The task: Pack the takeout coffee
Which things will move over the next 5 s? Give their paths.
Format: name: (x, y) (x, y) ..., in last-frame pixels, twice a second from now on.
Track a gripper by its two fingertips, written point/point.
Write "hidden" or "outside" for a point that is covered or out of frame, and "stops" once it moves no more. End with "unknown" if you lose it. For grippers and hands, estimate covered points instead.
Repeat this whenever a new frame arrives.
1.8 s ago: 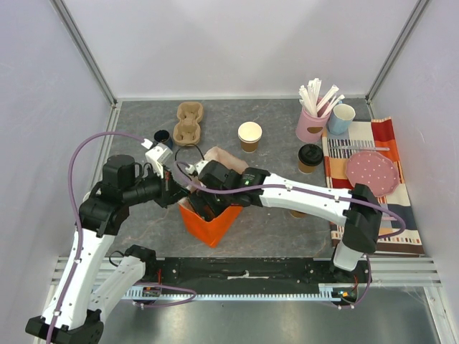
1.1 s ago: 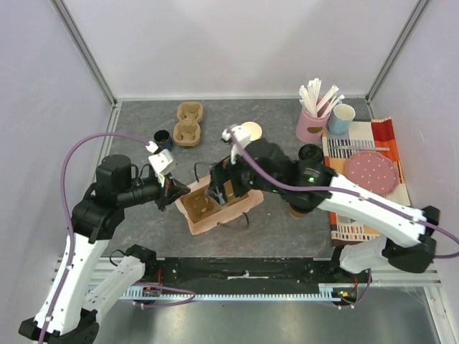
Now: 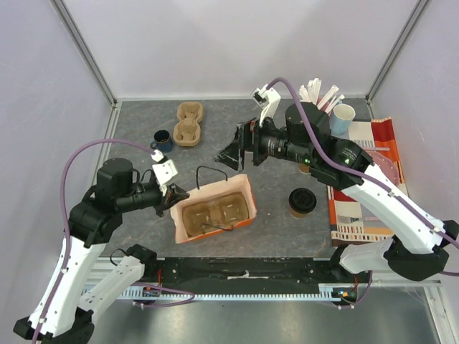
orange paper bag: (214, 209) (204, 212) (210, 222) (215, 225) (219, 222) (217, 224) (217, 225) (217, 220) (219, 212) (224, 203) (224, 202)
brown cardboard cup carrier: (215, 214) (209, 203) (217, 220) (219, 220) (221, 222) (220, 224) (219, 222) (217, 216) (219, 211) (223, 208) (223, 205)
coffee cup with black lid: (310, 158) (310, 158) (310, 158) (310, 158) (310, 158) (310, 158) (310, 156) (309, 149) (310, 145) (311, 143) (309, 135)
robot's left gripper: (189, 194)/(189, 194) (179, 196)/(179, 196) (184, 197)/(184, 197) (191, 203)/(191, 203) (190, 205)/(190, 205) (190, 205)/(190, 205) (190, 205)/(190, 205) (189, 201)/(189, 201) (192, 193)/(192, 193) stops
robot's right gripper: (216, 154)/(235, 143) (270, 143)/(296, 140) (301, 156)/(323, 150) (306, 153)/(320, 145) (301, 154)/(310, 147) (301, 159)/(307, 154) (304, 157)/(306, 156) (306, 155)/(306, 155) (305, 148)/(305, 148) (307, 142)/(307, 142) (304, 136)/(304, 136)

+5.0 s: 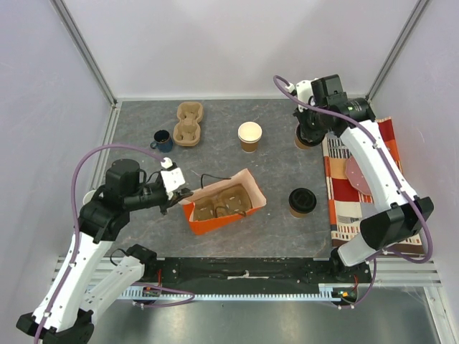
orange paper bag: (224, 202) (224, 193) (233, 182) (235, 184) (238, 187) (238, 191) (236, 195) stops
brown cardboard cup carrier: (223, 205) (218, 194) (226, 180) (228, 186) (229, 191) (230, 196) (231, 202) stops
coffee cup with black lid: (309, 135) (291, 113) (260, 143) (260, 156) (259, 170) (254, 182) (252, 187) (252, 188) (249, 186) stops
robot's left gripper: (193, 192)/(193, 192) (199, 171)/(199, 171) (210, 164)/(210, 164) (212, 165)/(212, 165) (213, 167)/(213, 167) (213, 174)/(213, 174) (214, 179)/(214, 179) stops
robot's right gripper: (304, 135)/(304, 135) (297, 117)/(297, 117) (272, 144)/(272, 144) (282, 148)/(282, 148) (274, 169)/(274, 169) (258, 184)/(258, 184) (252, 192)/(252, 192) (248, 195)/(248, 195) (246, 191)/(246, 191) (245, 193)/(245, 193) (243, 194)/(245, 191)

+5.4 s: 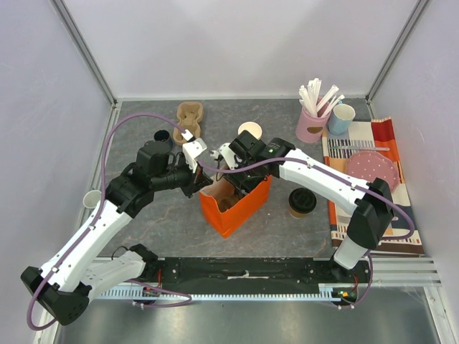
brown cardboard cup carrier: (234, 202) (236, 199) (240, 193) (240, 192) (236, 197) stops
robot's right gripper: (242, 196)/(249, 186) (240, 191)/(251, 178) (233, 181)/(246, 166) (235, 185)/(247, 170) (241, 195)/(254, 178) (230, 171)/(244, 152) (273, 145)/(291, 132) (297, 205)/(305, 191) (300, 208)/(306, 197) (296, 206)/(301, 196) (299, 209)/(302, 202)

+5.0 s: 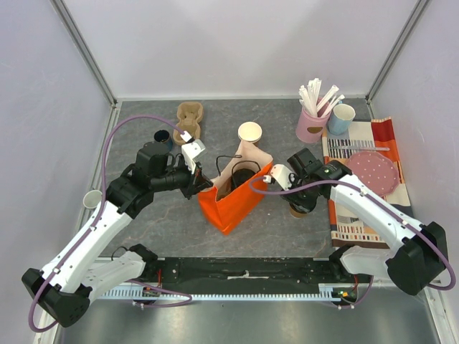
coffee cup with black lid: (302, 203) (304, 199) (301, 170) (294, 123) (269, 142) (254, 161) (237, 181) (227, 190) (221, 193) hidden hidden
robot's right gripper: (299, 209)/(302, 202) (300, 205)/(300, 205) (304, 178)/(304, 178) (295, 125)/(295, 125) (273, 150)/(273, 150) (262, 164)/(262, 164) (243, 182)/(243, 182) (230, 195)/(230, 195) (227, 199)/(227, 199) (225, 210)/(225, 210) (223, 212)/(223, 212)

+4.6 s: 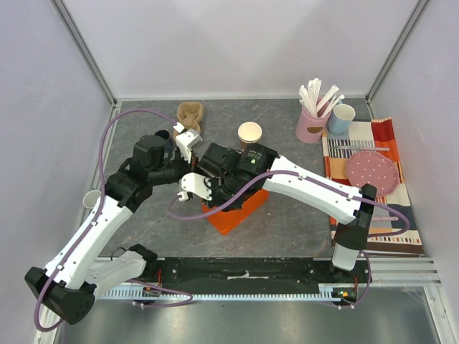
white wrapped straw: (313, 105) (313, 105) (313, 105) (313, 105) (313, 105) (313, 105) (313, 105) (313, 105) (313, 105) (313, 103) (316, 92)
robot's right gripper: (225, 209)/(225, 209) (222, 214)/(222, 214) (219, 216)/(218, 212) (220, 218)/(217, 205) (224, 219)/(219, 194) (226, 209)/(223, 181) (229, 185)/(234, 157) (300, 86)/(326, 79) (295, 109)/(313, 98) (300, 98)/(300, 98) (319, 71)/(319, 71)

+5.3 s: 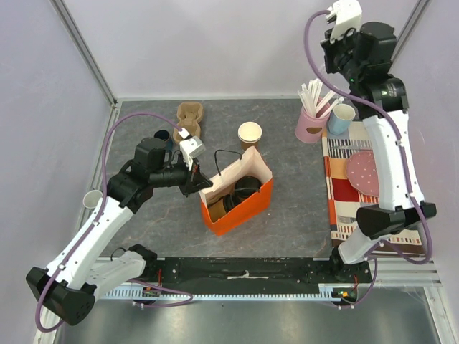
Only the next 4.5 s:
white wrapped straw: (319, 84) (282, 102) (270, 133) (258, 163) (253, 180) (251, 191) (255, 193) stops
white wrapped straw: (326, 114) (326, 114) hidden hidden hidden (326, 114) (326, 114) (325, 114) (326, 112) (332, 102)
robot's right gripper: (327, 47)/(327, 47) (307, 71)/(307, 71) (284, 121)/(284, 121) (262, 141)/(262, 141) (256, 121)/(272, 115) (343, 87)/(359, 95) (338, 103)/(349, 109) (334, 104)/(336, 105) (335, 104)/(335, 104) (346, 92)/(346, 92)

